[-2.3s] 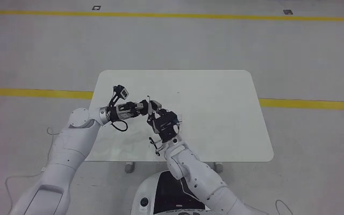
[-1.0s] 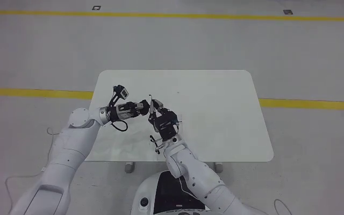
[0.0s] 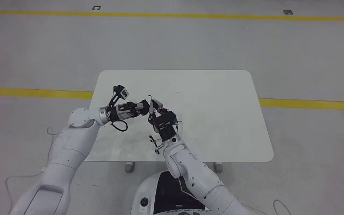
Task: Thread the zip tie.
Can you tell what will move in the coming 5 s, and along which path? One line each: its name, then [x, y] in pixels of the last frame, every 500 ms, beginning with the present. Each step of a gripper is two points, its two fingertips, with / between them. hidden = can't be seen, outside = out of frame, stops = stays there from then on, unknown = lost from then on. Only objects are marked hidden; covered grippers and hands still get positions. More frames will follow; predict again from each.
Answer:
black zip tie: [151, 101] [152, 101] [151, 101] [151, 101] [150, 101] [147, 99] [142, 95] stops
black plastic part: [144, 107] [144, 107] [144, 107] [144, 107] [144, 107] [141, 106] [137, 103] [137, 105] stops
robot's left gripper: [149, 105]/[149, 105] [149, 105]/[149, 105] [149, 105]/[149, 105] [149, 105]/[149, 105] [149, 105]/[149, 105] [149, 105]/[149, 105] [139, 99]/[139, 99] [142, 103]/[142, 103] stops
robot's right gripper: [151, 100]/[151, 100] [152, 100]/[152, 100] [151, 101]/[151, 101] [152, 101]/[152, 101] [142, 113]/[165, 101] [140, 116]/[171, 100] [141, 122]/[169, 100] [140, 122]/[167, 99] [141, 121]/[168, 98] [144, 112]/[159, 99] [142, 110]/[153, 101]

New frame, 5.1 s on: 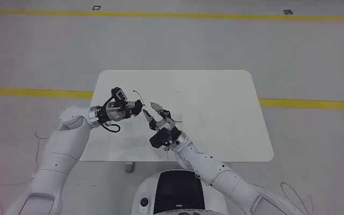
black zip tie: [141, 98] [141, 98] [141, 98] [140, 101] [146, 104] [148, 104] [149, 104] [150, 104] [151, 103] [153, 103] [146, 109]
robot's right gripper: [143, 110]/[152, 101] [143, 107]/[148, 103] [144, 106]/[147, 104] [147, 105]/[147, 104] [154, 103]/[154, 103] [157, 102]/[157, 102] [158, 102]/[158, 102] [159, 102]/[159, 101] [161, 101]/[161, 101] [164, 100]/[164, 100] [169, 99]/[169, 99]

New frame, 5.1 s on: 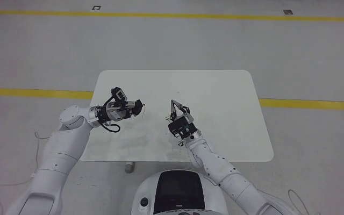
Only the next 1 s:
black zip tie: [144, 111] [146, 115] [147, 119]
black plastic part: [137, 107] [139, 111] [141, 115]
robot's left gripper: [142, 105]/[142, 105] [143, 104]/[143, 104] [146, 116]/[146, 115]
robot's right gripper: [171, 99]/[172, 99] [162, 108]/[186, 93] [176, 103]/[204, 87]

